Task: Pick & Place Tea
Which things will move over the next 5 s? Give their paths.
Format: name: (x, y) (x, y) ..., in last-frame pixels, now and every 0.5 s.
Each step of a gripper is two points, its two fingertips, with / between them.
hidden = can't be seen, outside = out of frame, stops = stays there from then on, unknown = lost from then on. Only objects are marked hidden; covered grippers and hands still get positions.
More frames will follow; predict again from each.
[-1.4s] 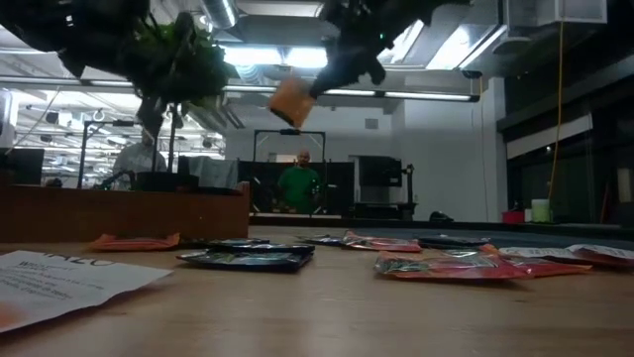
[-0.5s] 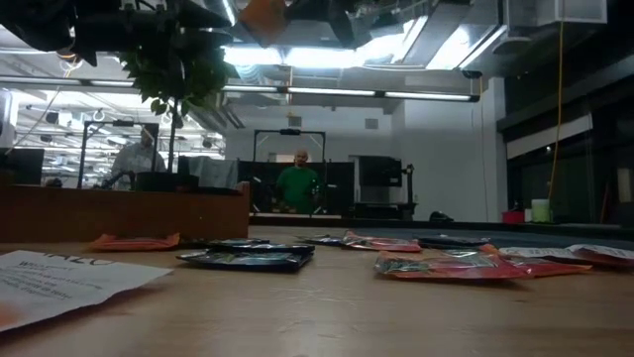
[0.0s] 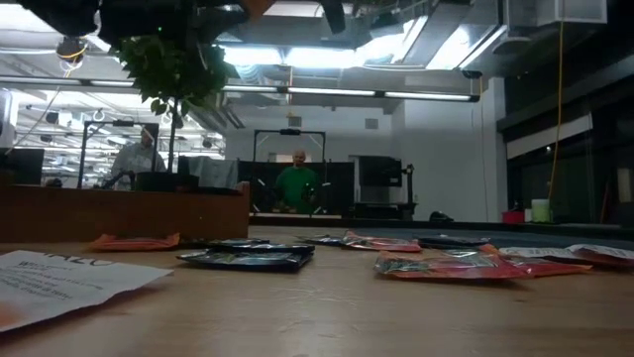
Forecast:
orange tea packet: (256, 3) (258, 4) (261, 5) (261, 5) (262, 5) (262, 3) (260, 1) (265, 2) hidden (211, 111) (208, 140)
robot's left gripper: (250, 12)/outside (252, 5)/outside (249, 29)/(249, 12) (251, 17)/(250, 1) (252, 6)/outside outside outside outside (214, 41)/(214, 40) (208, 103)/(208, 103) (196, 129)/(196, 129)
robot's right gripper: outside outside outside outside (280, 0)/outside (282, 2)/outside outside outside/(338, 3) (341, 9)/(346, 19) (345, 14)/(349, 25) (345, 15)/(349, 25)

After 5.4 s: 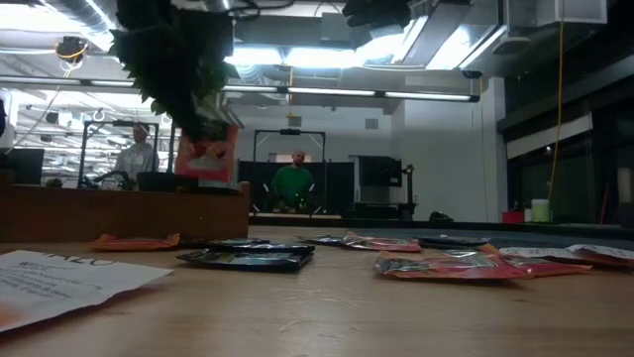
orange tea packet: (206, 151) (212, 157) (208, 165) (210, 179) (211, 193) (212, 201) (212, 202) stops
robot's left gripper: (197, 141)/(197, 141) (203, 148)/(203, 148) (198, 158)/(198, 158) (205, 170)/(205, 170) (209, 164)/(207, 164) (223, 141)/(222, 139) (201, 151)/(197, 144) (195, 185)/(190, 180) (207, 201)/(204, 198) (204, 198)/(200, 198) (209, 193)/(206, 193)

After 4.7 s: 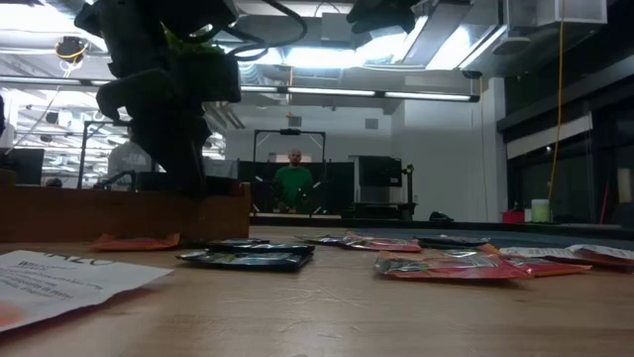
orange tea packet: (136, 242) (136, 242) (136, 242) (136, 242) (136, 242) (136, 242) (140, 242) (154, 243) (175, 244) (219, 244) (223, 241)
dark tea packet with green leaf print: (263, 248) (263, 248) (263, 248) (263, 248) (263, 248) (263, 248) (263, 248) (263, 248) (278, 248) (302, 249) (304, 250)
black foil tea packet: (245, 260) (245, 260) (245, 260) (245, 260) (245, 260) (245, 260) (245, 260) (245, 260) (257, 260) (275, 261) (273, 261)
robot's left gripper: (205, 196)/(201, 196) (208, 190)/(205, 192) (204, 174)/(203, 178) (217, 134)/(219, 134) (198, 92)/(196, 80) (146, 167)/(140, 158) (122, 232)/(113, 233) (134, 246)/(128, 248) (150, 252)/(146, 253) (193, 251)/(195, 252) (197, 249)/(199, 249)
robot's right gripper: (349, 22)/(354, 32) (349, 23)/(355, 33) (347, 21)/(353, 31) (347, 21)/(353, 31) (349, 17)/(353, 28) outside/(362, 13) (349, 3)/(355, 17) (313, 72)/(323, 86) (304, 130)/(317, 153) (279, 176)/(305, 217) (257, 218)/(279, 245)

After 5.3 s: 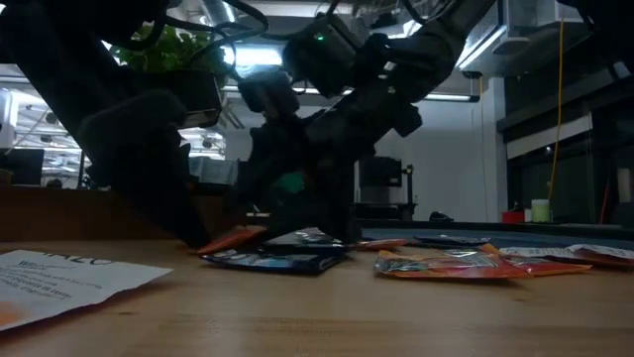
orange tea packet: (228, 239) (230, 231) (232, 222) (232, 192) (231, 148) (230, 103) (223, 92) (213, 106) (209, 124) (207, 144) (205, 163)
robot's left gripper: (203, 245)/(206, 245) (198, 246)/(201, 245) (190, 205)/(191, 200) (183, 135)/(184, 125) (194, 103)/(193, 84) (193, 121)/(192, 96) (211, 90)/(211, 89) (203, 99)/(203, 99) (196, 123)/(196, 123) (199, 142)/(199, 142) (195, 162)/(195, 162)
robot's right gripper: (221, 216)/(244, 245) (239, 233)/(244, 239) (241, 226)/(242, 227) (261, 168)/(262, 169) (253, 118)/(253, 118) (252, 98)/(252, 98) (244, 88)/(245, 89) (263, 106)/(266, 112) (332, 108)/(339, 117) (351, 127)/(357, 133) (347, 124)/(352, 130)

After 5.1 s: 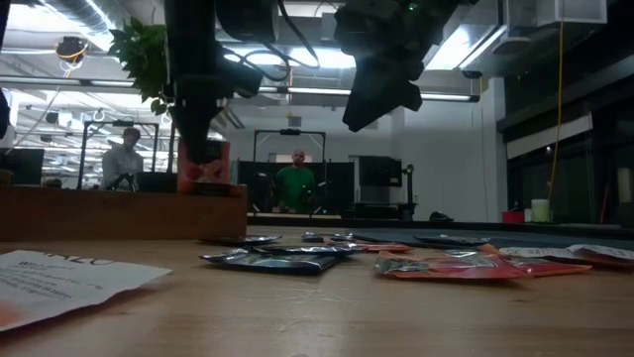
orange tea packet: (204, 167) (207, 167) (209, 171) (211, 188) (212, 200) (212, 201) (212, 201) (212, 201) (212, 201) (212, 201) hidden
robot's left gripper: (198, 162)/(198, 162) (205, 162)/(205, 162) (203, 162)/(203, 162) (206, 162)/(208, 163) (211, 141)/(215, 139) (228, 111)/(233, 102) (223, 145)/(227, 133) (191, 136)/(188, 122) (68, 175)/(47, 155) (204, 213)/(207, 199) (232, 226)/(245, 213)
robot's right gripper: (347, 124)/(352, 130) (347, 124)/(352, 130) (347, 124)/(352, 130) (347, 124)/(352, 130) (338, 115)/(342, 122) (352, 131)/(356, 142) (392, 190)/(396, 199) (388, 197)/(391, 205) (373, 146)/(379, 160) (356, 210)/(368, 222) (369, 259)/(382, 265)

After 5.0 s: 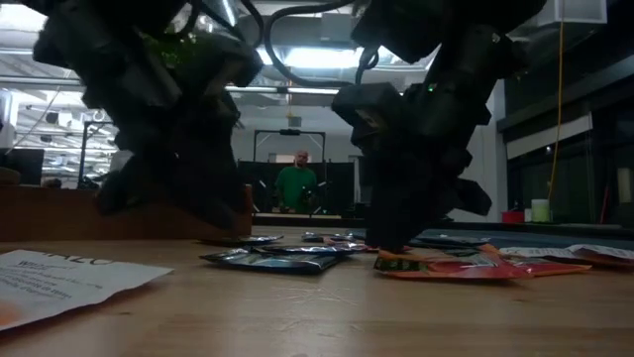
dark tea packet with green leaf print: (303, 250) (301, 250) (289, 250) (275, 251) (252, 252) (228, 239) (165, 191) (110, 138) (110, 127) (122, 140) (128, 154)
black foil tea packet: (273, 261) (273, 261) (271, 261) (275, 262) (287, 263) (330, 266) (346, 268) (341, 267) stops
robot's left gripper: (232, 226)/(245, 213) (224, 238)/(238, 226) (215, 255)/(231, 244) (221, 252)/(237, 240) (214, 254)/(227, 244) (203, 246)/(203, 246) (162, 157)/(162, 156) (120, 113)/(120, 113) (124, 100)/(124, 100) (136, 121)/(136, 121) (146, 134)/(146, 134)
robot's right gripper: (369, 259)/(382, 265) (349, 252)/(362, 260) (331, 257)/(345, 265) (308, 249)/(321, 259) (270, 250)/(284, 258) (271, 240)/(285, 249) (303, 184)/(316, 194) (405, 157)/(414, 163) (467, 167)/(475, 172) (480, 177)/(487, 181) (477, 176)/(483, 179)

